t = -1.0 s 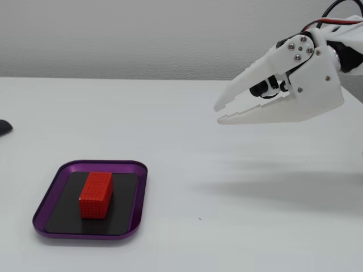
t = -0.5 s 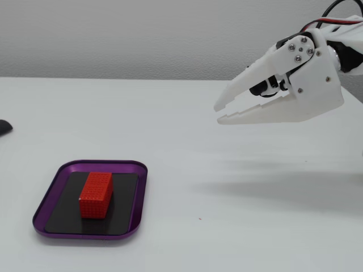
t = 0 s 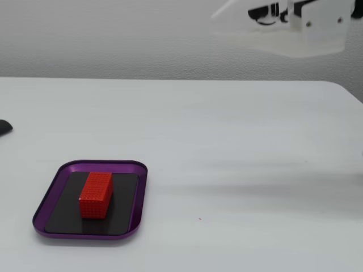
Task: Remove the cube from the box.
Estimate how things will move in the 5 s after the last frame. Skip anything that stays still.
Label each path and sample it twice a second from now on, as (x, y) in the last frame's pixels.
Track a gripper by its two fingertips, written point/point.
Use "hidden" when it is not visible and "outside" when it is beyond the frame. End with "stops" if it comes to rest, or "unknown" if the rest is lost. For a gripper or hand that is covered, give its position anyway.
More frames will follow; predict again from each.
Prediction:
red block: (96, 195) (96, 195) (96, 195) (96, 195) (96, 195) (96, 192) (102, 178) (137, 170) (193, 167) (204, 186) (180, 192)
white robot gripper: (212, 18)/(213, 33) (108, 122)/(158, 143) (55, 159)/(120, 178) (49, 172)/(114, 190) (54, 179)/(117, 196) (62, 189)/(119, 205) (79, 181)/(118, 191) (119, 175)/(152, 181) (175, 170)/(209, 175) (187, 187)/(221, 192) (167, 151)/(209, 175)

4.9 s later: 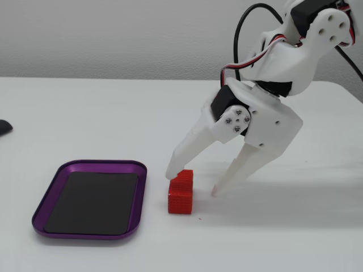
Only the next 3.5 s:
white robot gripper: (170, 177)/(214, 195) (153, 46)/(191, 95) (177, 61)/(207, 110) (200, 77)/(222, 125) (218, 114)/(226, 132) (223, 122)/(226, 133) (223, 125)/(227, 135) (223, 126)/(227, 137)

